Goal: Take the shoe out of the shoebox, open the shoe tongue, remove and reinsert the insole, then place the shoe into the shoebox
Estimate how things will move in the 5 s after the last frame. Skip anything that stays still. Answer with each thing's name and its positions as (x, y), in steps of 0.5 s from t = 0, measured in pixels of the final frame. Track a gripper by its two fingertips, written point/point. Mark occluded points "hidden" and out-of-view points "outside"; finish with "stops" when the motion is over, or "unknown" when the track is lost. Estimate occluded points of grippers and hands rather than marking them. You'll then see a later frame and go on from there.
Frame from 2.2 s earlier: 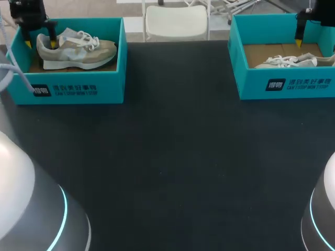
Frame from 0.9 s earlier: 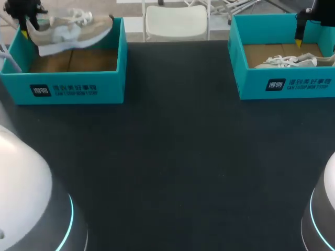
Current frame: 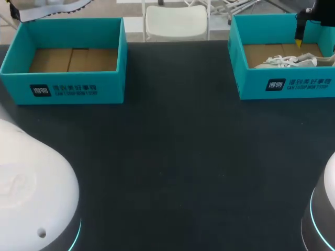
beige sneaker: (50, 0) (63, 1) (89, 10) (106, 20) (111, 27) (147, 73) (158, 101) (170, 128) (182, 155) stops
robot's left gripper: (13, 3)/(9, 3) (20, 6)/(15, 5) (47, 17)/(42, 16) (64, 29)/(59, 29) (65, 35)/(60, 34) (94, 78)/(88, 77) (140, 110)/(135, 109) (143, 134)/(137, 133) (134, 155)/(129, 154) (146, 156)/(131, 152) (154, 138)/(124, 138)

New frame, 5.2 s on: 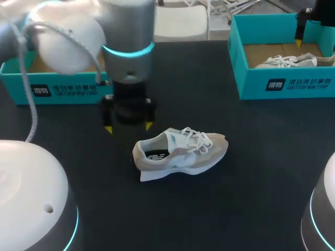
robot's left gripper: (144, 129)/(113, 133) (135, 124)/(104, 131) (101, 113)/(73, 128) (82, 117)/(60, 139) (76, 118)/(62, 143) (79, 134)/(72, 157) (81, 140)/(76, 163) (81, 141)/(77, 164) (89, 144)/(85, 168) (105, 152)/(106, 176) (122, 154)/(129, 177)

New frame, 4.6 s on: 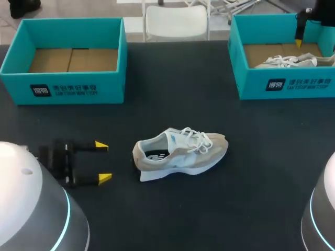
beige sneaker: (180, 154) (180, 154) (180, 154) (176, 154) (172, 153) (169, 152) stops
black insole with white logo: (181, 155) (181, 155) (181, 155) (177, 155) (174, 155) (170, 154) stops
robot's left gripper: (107, 152)/(110, 176) (125, 154)/(133, 177) (136, 150)/(146, 172) (144, 148)/(153, 170) (148, 151)/(154, 171) (138, 145)/(140, 165) (135, 148)/(138, 168) stops
robot's right gripper: (300, 49)/(332, 53) (300, 49)/(332, 53) (300, 49)/(332, 53) (300, 49)/(332, 53) (300, 49)/(332, 53) (300, 49)/(332, 53) (300, 49)/(332, 53) (300, 49)/(332, 53) (261, 68)/(293, 72) (244, 75)/(275, 80) (227, 75)/(259, 81)

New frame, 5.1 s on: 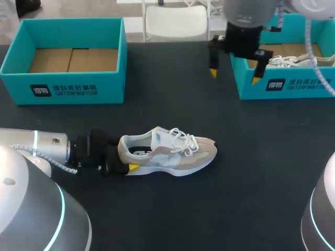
robot's right gripper: (219, 77)/(252, 84) (196, 89)/(229, 96) (196, 89)/(229, 96) (196, 89)/(229, 96) (168, 114)/(202, 117) (144, 121)/(176, 122) (144, 134)/(174, 131) (149, 143)/(176, 136) (164, 146)/(177, 141) (170, 141)/(172, 140) (190, 133)/(191, 133)

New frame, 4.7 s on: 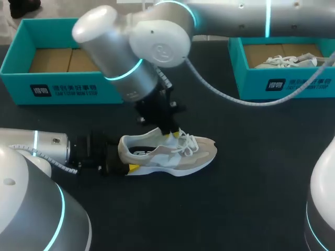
robot's right gripper: (175, 141)/(175, 140) (198, 134)/(198, 134) (203, 152)/(208, 152) (188, 134)/(213, 134) (159, 98)/(189, 98) (128, 107)/(144, 101) (132, 105)/(132, 105) (143, 122)/(143, 122) (150, 146)/(150, 146) (158, 154)/(158, 153) (155, 159)/(160, 149)

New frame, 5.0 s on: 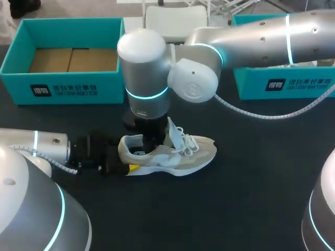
black insole with white logo: (168, 155) (168, 154) (168, 152) (165, 146) (156, 143) (147, 141) (145, 140) (144, 140) (143, 138) (133, 125) (129, 113)
robot's right gripper: (155, 159)/(160, 149) (157, 159)/(157, 158) (159, 153)/(159, 153) (165, 139)/(165, 139) (150, 136)/(150, 136) (138, 136)/(140, 131) (134, 140)/(140, 125) (127, 141)/(133, 128) (124, 141)/(127, 133) (115, 122)/(115, 121) (107, 103)/(108, 102)

